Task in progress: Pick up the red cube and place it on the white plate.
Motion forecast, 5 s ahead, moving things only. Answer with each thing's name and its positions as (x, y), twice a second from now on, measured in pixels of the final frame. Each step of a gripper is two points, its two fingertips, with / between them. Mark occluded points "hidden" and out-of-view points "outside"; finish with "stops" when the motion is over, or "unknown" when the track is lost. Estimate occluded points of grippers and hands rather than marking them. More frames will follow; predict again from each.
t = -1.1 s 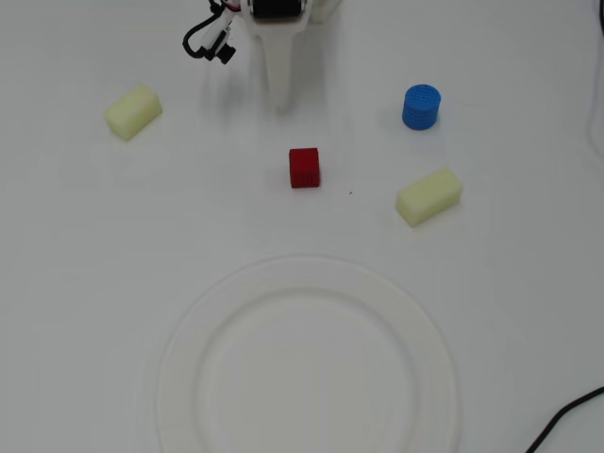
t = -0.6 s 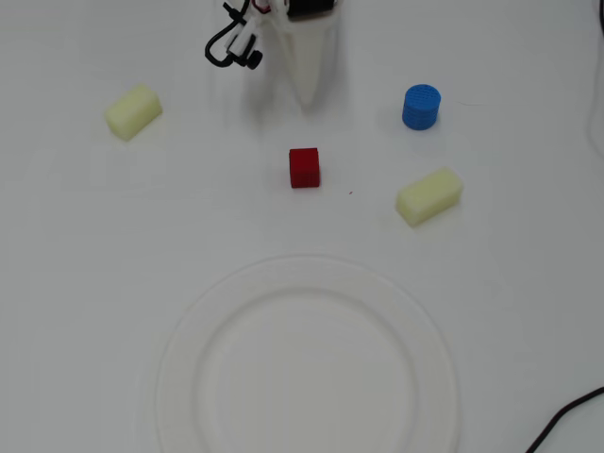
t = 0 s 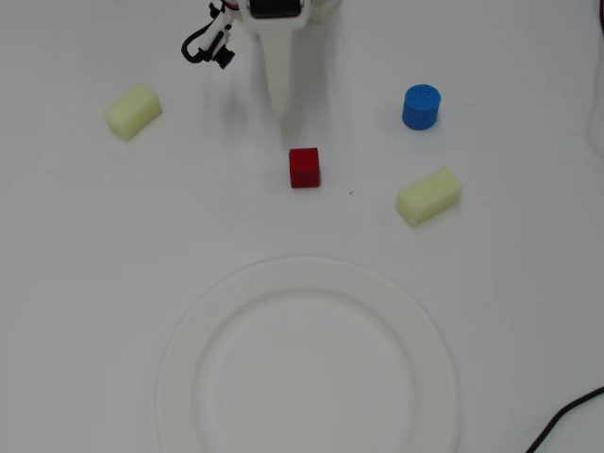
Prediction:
red cube: (304, 168) (304, 168) (304, 168) (300, 171) hidden hidden hidden hidden hidden hidden (126, 118)
pale yellow foam block: (133, 111) (133, 111) (133, 111) (133, 111) (127, 106) (119, 100) (119, 100) (119, 100) (119, 100) (119, 100) (140, 94)
gripper: (283, 110)/(282, 113) (298, 109)/(294, 158) (305, 125)/(307, 186) (314, 156)/(316, 174) (309, 162)/(310, 163) (186, 184)/(186, 184) outside outside outside outside outside

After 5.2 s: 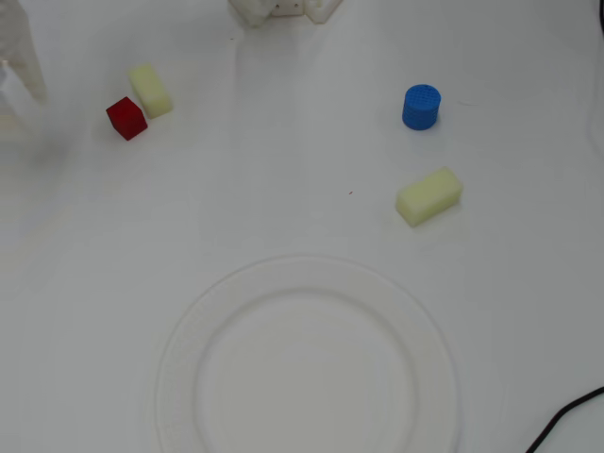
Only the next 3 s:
red cube: (126, 118) (126, 118) (126, 121) (123, 122) (194, 118) stops
pale yellow foam block: (150, 91) (153, 90) (162, 87) (162, 87) (194, 72) stops
gripper: (29, 79)/(12, 107) (114, 68)/(96, 111) (121, 102)/(108, 139) (104, 101)/(93, 128) (136, 101)/(136, 103) (182, 80)/(180, 126) (197, 94)/(196, 127)

